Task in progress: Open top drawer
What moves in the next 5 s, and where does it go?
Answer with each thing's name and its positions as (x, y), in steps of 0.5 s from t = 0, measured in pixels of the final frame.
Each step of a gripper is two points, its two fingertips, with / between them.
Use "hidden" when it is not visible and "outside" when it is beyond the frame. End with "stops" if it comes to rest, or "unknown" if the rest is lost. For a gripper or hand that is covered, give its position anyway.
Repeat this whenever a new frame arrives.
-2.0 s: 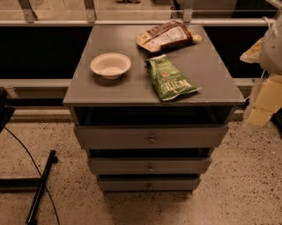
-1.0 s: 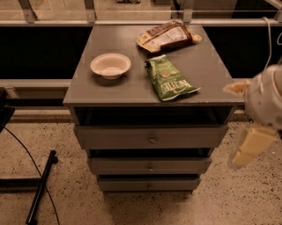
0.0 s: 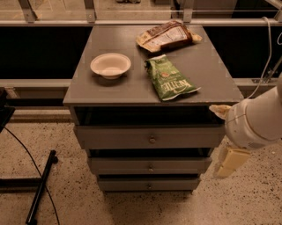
robot gripper: (210, 108)/(218, 177) (202, 122)/(208, 186) (194, 118)/(197, 175) (187, 110)/(190, 162) (184, 111)/(188, 159) (184, 111)/(188, 157) (184, 111)/(188, 155) (184, 118)/(186, 153) (185, 121)/(187, 154) (185, 124)/(189, 159) (185, 139)/(189, 168)

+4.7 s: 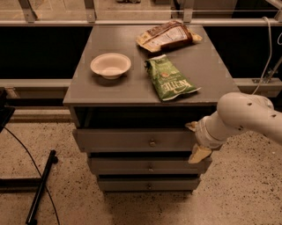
gray wooden drawer: (151, 130) (151, 132) (152, 132) (152, 132) (152, 132) (152, 132) (152, 132) (152, 133) (152, 138) (152, 142) (152, 142)
robot gripper: (185, 125)/(189, 163) (185, 145)/(189, 170) (186, 146)/(193, 178) (187, 133)/(197, 184) (183, 123)/(191, 178) (180, 121)/(185, 170) (179, 125)/(183, 165) (180, 127)/(181, 161) (180, 136)/(181, 164) (180, 141)/(184, 172) (180, 135)/(189, 181)

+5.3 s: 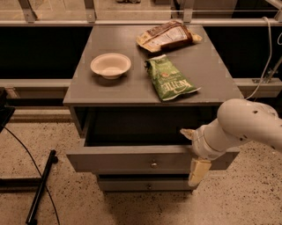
gray wooden drawer: (152, 142) (152, 142) (152, 143) (153, 151) (154, 156) (154, 156) (154, 156) (154, 156) (154, 156) (154, 156) (154, 158)
robot gripper: (181, 131)/(191, 185) (181, 138)/(190, 182) (181, 146)/(189, 178) (183, 157)/(192, 183) (185, 155)/(204, 192) (187, 137)/(210, 184) (187, 138)/(198, 160) (185, 148)/(188, 154) (178, 157)/(181, 161) (170, 165)/(174, 168) (167, 171)/(171, 174)

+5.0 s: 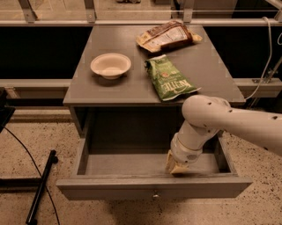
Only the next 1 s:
gray wooden drawer: (154, 158) (155, 163) (155, 166)
robot gripper: (167, 171)/(171, 174) (169, 177)/(172, 181) (172, 182)/(175, 185)

